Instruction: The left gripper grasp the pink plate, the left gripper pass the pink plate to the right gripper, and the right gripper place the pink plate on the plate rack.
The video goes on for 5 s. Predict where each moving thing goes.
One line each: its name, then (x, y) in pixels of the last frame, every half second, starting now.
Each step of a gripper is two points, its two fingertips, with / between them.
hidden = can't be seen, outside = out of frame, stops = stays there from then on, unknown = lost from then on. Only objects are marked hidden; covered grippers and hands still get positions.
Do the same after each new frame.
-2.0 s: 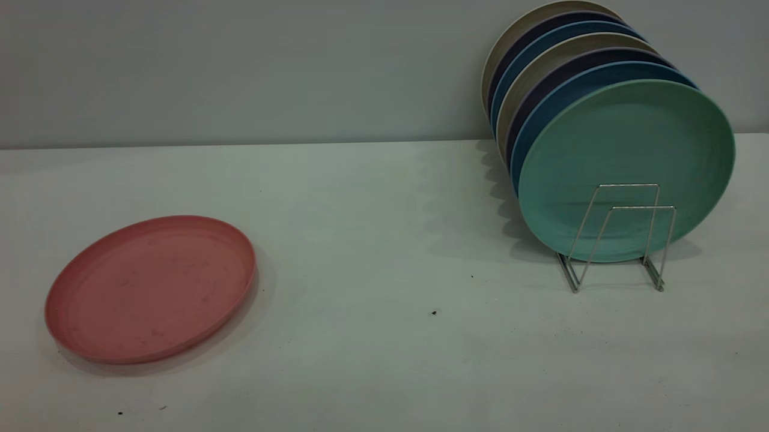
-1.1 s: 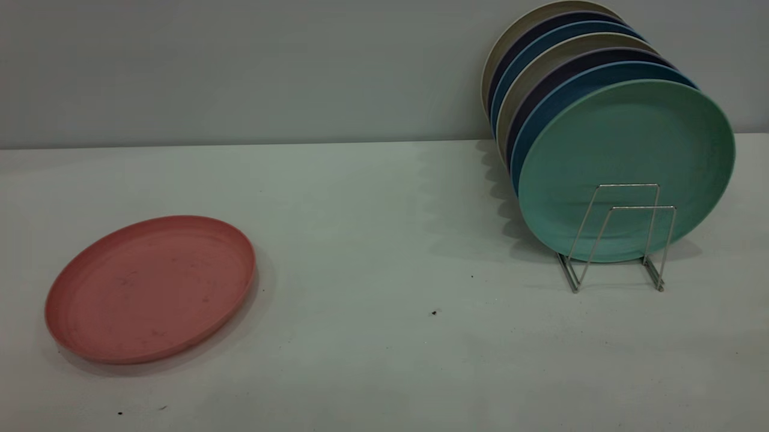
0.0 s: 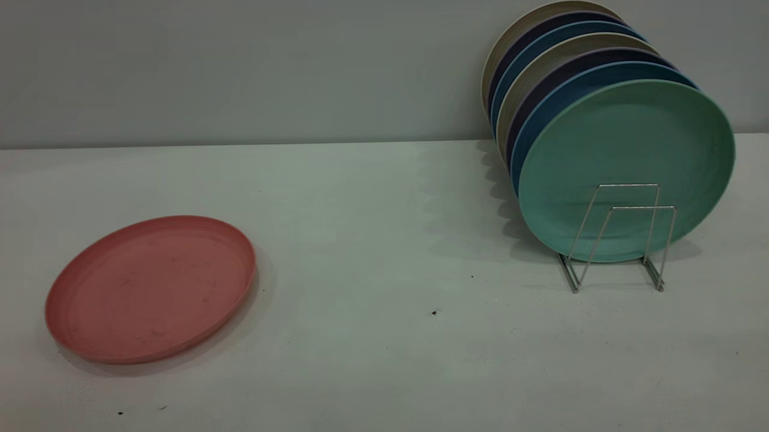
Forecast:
pink plate: (151, 289) (151, 289) (151, 289) (151, 289) (151, 289) (151, 289) (151, 289) (151, 289) (151, 289) (153, 288) (165, 269)
robot's left gripper: outside outside outside outside outside outside/(26, 310) (13, 330)/(50, 296) (16, 326)/(53, 293) (29, 332)/(63, 298) (44, 340)/(74, 309) (74, 314)/(75, 313)

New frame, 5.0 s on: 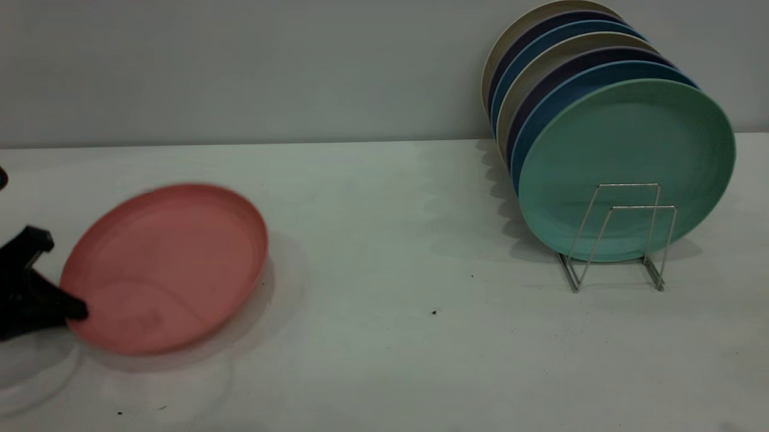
pink plate: (165, 269) (234, 217) (306, 197) (376, 169) (437, 178) (471, 184) (494, 191) (512, 199) (554, 189) (617, 193) (676, 127)
robot's left gripper: (74, 314)/(75, 313) (143, 257)/(144, 257) (215, 233)/(215, 232) (277, 185)/(278, 185) (342, 193)/(343, 192) (356, 196)/(357, 195) (380, 209)/(380, 208) (389, 211)/(391, 210) (365, 212)/(385, 199) (238, 195)/(263, 174) (231, 203)/(257, 183)
robot's right gripper: outside (721, 117)/(767, 126) (621, 154)/(659, 165) (590, 129)/(622, 144) (585, 123)/(614, 140) (584, 126)/(614, 143) (558, 181)/(581, 200) (568, 190)/(574, 195) (586, 185)/(591, 188) (673, 168)/(676, 164) (735, 84)/(735, 75)

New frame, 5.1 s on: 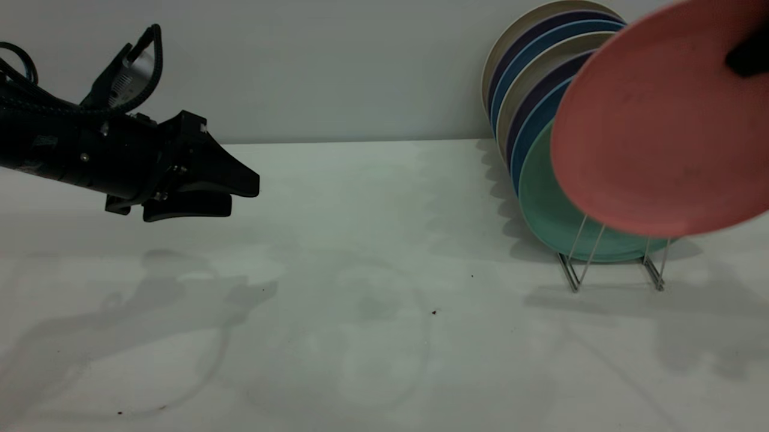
pink plate: (685, 115) (678, 86) (664, 95) (661, 113) (660, 162) (648, 190) (642, 191) stops
robot's left gripper: (230, 203)/(256, 184) (226, 205)/(252, 186) (225, 208)/(252, 191) (225, 208)/(252, 191) (225, 208)/(252, 191) (225, 208)/(252, 191) (184, 239)/(218, 224) outside/(22, 211) outside outside outside
robot's right gripper: (737, 65)/(738, 56) (725, 27)/(725, 17) (704, 35)/(704, 25) (693, 71)/(693, 62) (686, 70)/(686, 56) (682, 75)/(682, 56) (640, 39)/(654, 41) (708, 144)/(740, 151) outside outside outside

